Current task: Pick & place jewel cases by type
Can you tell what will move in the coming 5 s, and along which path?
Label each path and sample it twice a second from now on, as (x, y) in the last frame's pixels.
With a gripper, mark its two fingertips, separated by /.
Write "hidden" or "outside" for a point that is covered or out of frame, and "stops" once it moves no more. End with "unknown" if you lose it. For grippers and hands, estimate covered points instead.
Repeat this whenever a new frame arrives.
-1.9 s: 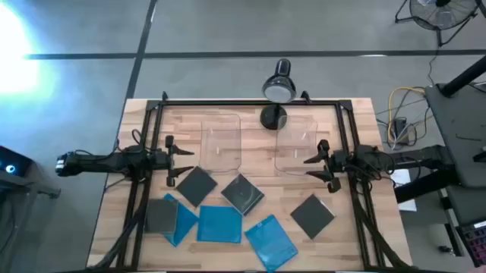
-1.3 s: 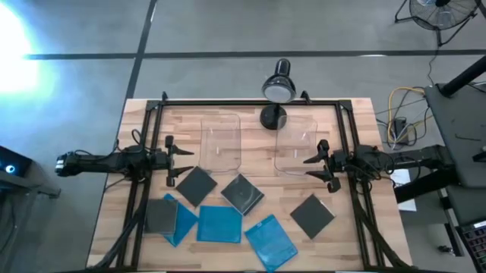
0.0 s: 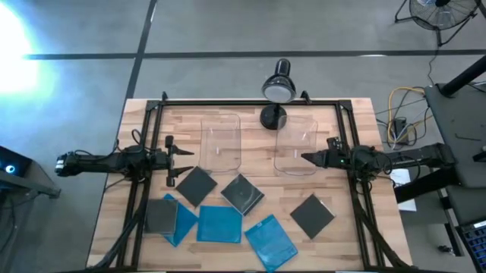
black jewel case with glossy cover: (242, 194) (242, 194) (242, 194) (242, 194) (242, 194) (242, 194) (243, 194) (245, 194) (248, 192) (252, 185) (286, 151)
robot's left gripper: (195, 156)/(195, 167) (194, 154)/(192, 163) (193, 158)/(189, 158) (193, 189)/(194, 193) (198, 192)/(202, 196) (205, 189)/(209, 196) (216, 183)/(219, 192) (226, 191)/(228, 200) (228, 196)/(229, 206) (226, 198)/(227, 208) (209, 185)/(214, 194)
robot's right gripper: (302, 155)/(301, 155) (302, 153)/(300, 155) (300, 167)/(302, 167) (302, 209)/(307, 207) (276, 208)/(282, 208) (255, 207)/(260, 211) (253, 202)/(259, 205) (253, 199)/(259, 202) (251, 192)/(257, 194) (254, 190)/(255, 190) (296, 155)/(297, 155)

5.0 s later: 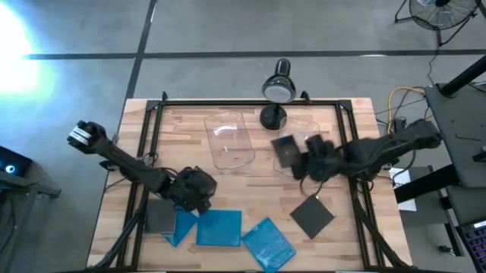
black jewel case with glossy cover: (286, 151) (295, 159) (292, 162) (294, 157) (294, 152) (293, 151) stops
black jewel case: (312, 216) (312, 216) (312, 216) (312, 216) (312, 216) (312, 216) (312, 216) (311, 215) (286, 189) stops
robot's left gripper: (209, 185)/(214, 194) (210, 184)/(215, 191) (209, 185)/(215, 191) (209, 185)/(215, 192) (208, 185)/(214, 192) (208, 187)/(213, 195) (213, 190)/(216, 199) (213, 189)/(216, 198) (226, 176)/(230, 184) (248, 187)/(252, 196) (245, 182)/(250, 191)
robot's right gripper: (296, 155)/(297, 155) (303, 158)/(304, 158) (298, 161)/(298, 159) (303, 148)/(305, 145) (310, 132)/(318, 122) (310, 182)/(318, 176) (326, 227)/(336, 222) (321, 230)/(330, 225) (294, 222)/(302, 216) (293, 209)/(302, 210) (292, 205)/(302, 205)

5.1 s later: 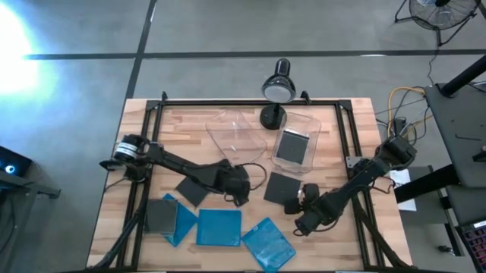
black jewel case: (283, 189) (283, 189) (283, 189) (283, 189) (283, 189) (283, 189) (283, 189) (282, 189) (278, 189) (274, 188) (273, 188)
clear plastic bin: (236, 138) (236, 138) (236, 138) (248, 130) stops
robot's left gripper: (239, 176)/(244, 185) (203, 156)/(212, 158) (202, 134)/(209, 133) (214, 111)/(222, 112) (215, 139)/(222, 143) (236, 170)/(242, 176) (255, 178)/(260, 187) (263, 187)/(266, 196) (254, 190)/(256, 199) stops
robot's right gripper: (292, 204)/(302, 205) (292, 204)/(302, 204) (292, 204)/(301, 205) (292, 206)/(301, 207) (296, 207)/(305, 207) (297, 200)/(306, 200) (290, 201)/(299, 202) (288, 199)/(297, 200) (285, 196)/(293, 196) (276, 191)/(282, 191) (277, 194)/(281, 195)

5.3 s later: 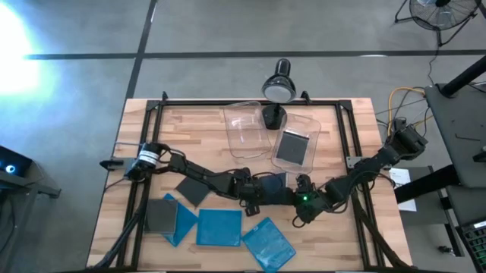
black jewel case: (272, 189) (287, 167) (302, 146) (295, 153) (292, 155) stops
black jewel case: (196, 186) (196, 186) (196, 186) (196, 186) (196, 186) (196, 186) (196, 186) (199, 188) (204, 190) (210, 193) (210, 193)
robot's left gripper: (254, 189)/(257, 199) (242, 185)/(246, 195) (237, 178)/(242, 188) (234, 182)/(240, 191) (231, 181)/(238, 189) (226, 179)/(233, 188) (199, 168)/(206, 175) (180, 170)/(188, 175) (188, 177)/(195, 181) (214, 177)/(221, 179) (199, 179)/(205, 184)
robot's right gripper: (279, 197)/(280, 197) (290, 205)/(290, 205) (318, 148)/(318, 148) (305, 156)/(305, 156) (302, 156)/(303, 155) (306, 120)/(315, 113) (294, 146)/(303, 140) (267, 191)/(272, 183) (254, 206)/(259, 198) (242, 204)/(248, 198) (243, 203)/(249, 197)

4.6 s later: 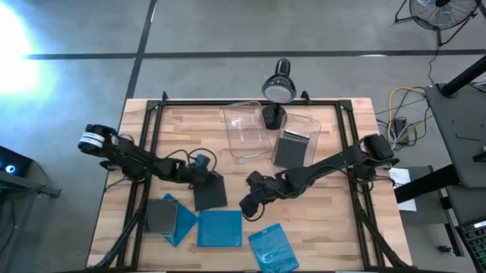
black jewel case: (210, 193) (210, 193) (210, 193) (213, 193) (209, 191) (214, 194) (216, 195) (218, 194) (224, 195) (226, 195) (228, 195)
robot's left gripper: (218, 174)/(224, 176) (190, 180)/(197, 186) (189, 191)/(196, 194) (196, 192)/(203, 196) (192, 193)/(198, 199) (190, 194)/(196, 199) (191, 194)/(199, 197) (200, 188)/(207, 191) (213, 189)/(218, 191) (212, 180)/(218, 182) (206, 185)/(212, 188)
robot's right gripper: (242, 203)/(248, 197) (243, 204)/(250, 198) (234, 201)/(241, 198) (224, 200)/(231, 197) (219, 198)/(226, 194) (231, 198)/(238, 193) (226, 200)/(234, 195) (228, 206)/(235, 201) (238, 207)/(245, 201) (240, 207)/(246, 201) (232, 204)/(239, 199)

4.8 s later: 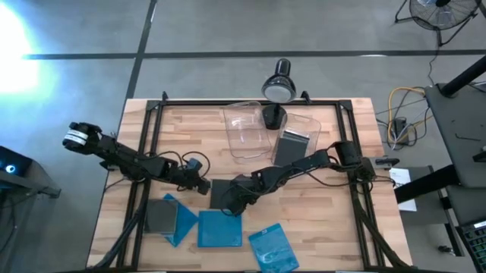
black jewel case: (226, 195) (231, 196) (235, 197) (234, 195) (232, 193) (232, 193) (226, 194) (217, 185) (215, 183) (220, 185) (225, 192)
blue disc case: (219, 228) (219, 229) (219, 230) (219, 230) (219, 230) (219, 230) (221, 236) stops
robot's left gripper: (204, 184)/(210, 187) (210, 187)/(216, 190) (221, 187)/(225, 190) (214, 172)/(219, 175) (219, 167)/(224, 170) (227, 174)/(232, 178) (217, 187)/(222, 192) (202, 179)/(207, 184) (198, 177)/(203, 178) (206, 177)/(212, 180) (220, 185)/(223, 188)
robot's right gripper: (236, 207)/(243, 202) (230, 203)/(237, 197) (236, 204)/(242, 198) (229, 199)/(235, 193) (237, 210)/(244, 205) (241, 216)/(249, 212) (235, 202)/(243, 197) (225, 180)/(233, 177) (226, 189)/(234, 186) (224, 189)/(233, 186) (235, 200)/(244, 196)

